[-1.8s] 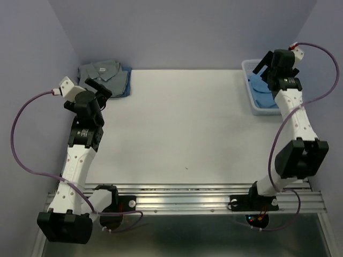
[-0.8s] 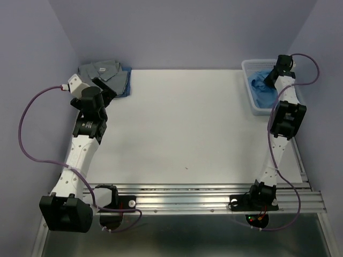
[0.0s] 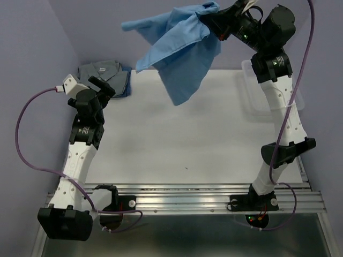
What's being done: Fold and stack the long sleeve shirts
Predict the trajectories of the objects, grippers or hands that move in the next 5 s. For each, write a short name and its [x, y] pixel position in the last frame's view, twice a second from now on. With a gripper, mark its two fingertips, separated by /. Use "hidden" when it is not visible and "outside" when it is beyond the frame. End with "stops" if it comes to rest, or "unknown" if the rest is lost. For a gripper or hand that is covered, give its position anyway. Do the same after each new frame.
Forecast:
light blue long sleeve shirt: [180, 48] [179, 116] [179, 130] [179, 130] [179, 130] [179, 130] [184, 117] [167, 72] [176, 98] [185, 121] [192, 131]
robot's left gripper: [93, 97]/[107, 83] [97, 117]/[110, 103] [121, 133]/[135, 123] [118, 118]/[129, 107] [116, 112]/[127, 101] [124, 108]/[124, 108] [109, 89]/[109, 89] [38, 48]/[38, 48] outside [88, 96]/[88, 96] [107, 111]/[107, 111]
robot's right gripper: [201, 15]/[201, 15] [210, 102]/[227, 104] [209, 131]/[226, 133] [204, 123]/[221, 125] [195, 88]/[211, 93] [195, 89]/[210, 93] [205, 94]/[205, 94] [227, 39]/[227, 39] [251, 41]/[251, 41] [204, 90]/[212, 82] [177, 120]/[192, 109]

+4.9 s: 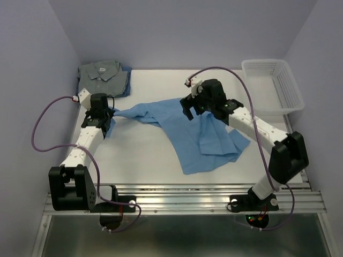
light blue long sleeve shirt: [192, 131] [192, 131] [190, 128] [172, 110] [152, 97] [146, 121] [166, 135] [179, 136] [179, 140] [178, 134] [176, 119]
robot's left gripper: [106, 112]/[106, 112] [108, 111]/[108, 111] [104, 110]/[104, 110] [81, 75]/[81, 75] outside outside [82, 31]/[82, 31] [120, 62]/[136, 57] [126, 97]/[142, 92] [137, 120]/[152, 116] [139, 92]/[152, 87]
robot's right gripper: [184, 111]/[198, 100] [181, 175]/[192, 162] [187, 168]/[187, 168] [211, 83]/[211, 83] [269, 34]/[269, 34] [308, 41]/[308, 41] [240, 71]/[240, 71] [216, 89]/[232, 88] [214, 113]/[230, 116] [213, 117]/[228, 122] [212, 101]/[227, 106]

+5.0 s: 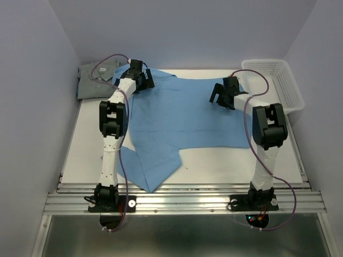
light blue long sleeve shirt: [176, 119] [176, 119] [176, 118] [176, 118] [176, 118] [178, 116] [180, 112] [183, 108] [183, 103] [183, 98] [182, 96]
robot's left gripper: [139, 92]/[152, 87] [136, 89]/[151, 86] [132, 138]/[148, 131] [146, 178]/[163, 172] [148, 184]/[157, 182] [162, 165]/[162, 165] [158, 156]/[158, 156] [156, 132]/[156, 132] [156, 106]/[156, 106] [156, 91]/[156, 91] [147, 93]/[163, 90]
robot's right gripper: [212, 101]/[227, 106] [210, 101]/[225, 104] [221, 113]/[236, 120] [224, 119]/[239, 127] [226, 119]/[241, 127] [233, 132]/[249, 141] [237, 143]/[247, 150] [242, 138]/[242, 138] [241, 114]/[241, 114] [238, 102]/[238, 102] [227, 97]/[242, 102]

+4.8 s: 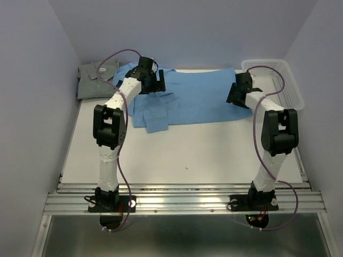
light blue long sleeve shirt: [182, 96] [182, 96] [183, 99] [184, 110] [184, 119] stops
robot's left gripper: [149, 93]/[164, 90] [144, 106]/[159, 102] [140, 118]/[153, 111] [137, 135]/[149, 126] [128, 138]/[142, 129] [116, 124]/[131, 113] [117, 127]/[132, 117] [115, 127]/[130, 117] [120, 129]/[134, 118] [128, 133]/[142, 123] [133, 135]/[146, 126]
robot's right gripper: [231, 101]/[244, 105] [220, 102]/[236, 106] [216, 107]/[231, 111] [219, 124]/[233, 130] [210, 134]/[227, 137] [162, 159]/[176, 155] [152, 157]/[165, 156] [161, 156]/[161, 156] [192, 144]/[192, 144] [225, 131]/[225, 131] [226, 103]/[226, 103]

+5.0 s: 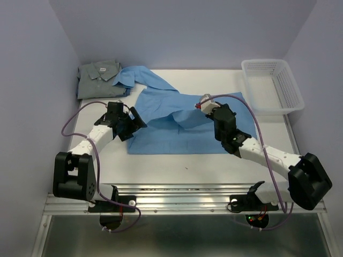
robot's left gripper: [133, 135]/[146, 126] [134, 140]/[147, 130] [131, 137]/[144, 126] [133, 136]/[146, 126] [143, 135]/[157, 126] [147, 133]/[160, 125] [147, 136]/[161, 128] [148, 137]/[162, 128] [150, 137]/[164, 129] [147, 130]/[162, 123] [146, 134]/[160, 127]
robot's right gripper: [226, 103]/[226, 103] [230, 82]/[230, 82] [238, 89]/[238, 89] [230, 110]/[230, 110] [234, 125]/[234, 125] [234, 109]/[234, 109] [241, 126]/[240, 123] [254, 127]/[251, 109] [213, 59]/[227, 47] [177, 105]/[193, 108] [204, 124]/[221, 130]

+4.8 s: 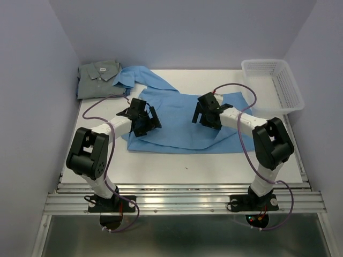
light blue long sleeve shirt: [185, 118] [185, 118] [185, 118] [185, 118] [186, 117] [186, 117] [186, 117] [186, 117] [184, 125] [183, 133] [182, 135]
robot's left gripper: [146, 133]/[161, 126] [146, 134]/[160, 127] [144, 132]/[158, 125] [143, 130]/[158, 123] [143, 130]/[157, 123] [144, 131]/[158, 125] [145, 130]/[159, 123] [156, 131]/[171, 126] [151, 150]/[164, 145] [140, 145]/[156, 138] [131, 95]/[147, 93]
robot's right gripper: [196, 122]/[212, 126] [226, 128]/[242, 136] [240, 128]/[256, 139] [238, 135]/[253, 143] [246, 134]/[249, 135] [248, 126]/[248, 126] [236, 123]/[254, 127] [221, 130]/[237, 135] [219, 137]/[234, 144] [219, 143]/[234, 150] [218, 94]/[235, 99]

